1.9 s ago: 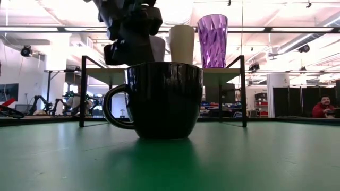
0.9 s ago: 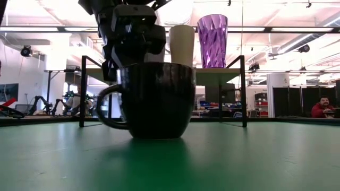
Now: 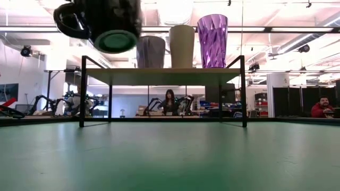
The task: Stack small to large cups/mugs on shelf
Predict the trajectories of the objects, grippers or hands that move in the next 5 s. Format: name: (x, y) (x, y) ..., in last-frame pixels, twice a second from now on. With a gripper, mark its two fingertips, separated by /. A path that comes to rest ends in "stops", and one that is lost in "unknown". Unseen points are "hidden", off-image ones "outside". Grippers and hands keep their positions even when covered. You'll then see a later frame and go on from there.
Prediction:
black ceramic mug: (104, 19) (104, 21) (112, 27) (114, 34) (115, 39) (120, 45) (119, 46) (121, 49) (123, 51) stops
gray mug: (151, 53) (151, 53) (151, 53) (151, 53) (152, 53) (153, 53) (157, 53) stops
robot's left gripper: (106, 31)/(106, 31) (94, 22)/(94, 22) (100, 27)/(101, 27) (100, 34)/(101, 34) (99, 36)/(100, 36) (104, 43)/(105, 43) (103, 41)/(104, 41) (104, 47)/(105, 47) (106, 49)/(107, 49) (105, 53)/(107, 53) (105, 52)/(107, 51)
robot's right gripper: outside (269, 48)/(297, 51) (241, 53)/(265, 56) (228, 52)/(250, 55) (230, 33)/(244, 37) (255, 34)/(263, 37) (251, 36)/(259, 42) (250, 40)/(258, 45) stops

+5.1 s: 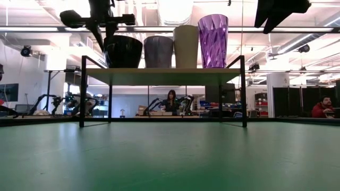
robot's left gripper: (106, 51)/(108, 51) (104, 46)/(112, 45) (105, 22)/(113, 19) outside outside outside outside (61, 4)/outside (64, 45)/(55, 35) (66, 62)/(58, 53) (66, 66)/(58, 57)
robot's right gripper: (251, 41)/(258, 45) (251, 41)/(258, 45) (251, 41)/(258, 45) (251, 24)/(257, 33) outside outside outside outside (312, 12)/(291, 29) (310, 36)/(290, 49) (310, 40)/(289, 52)

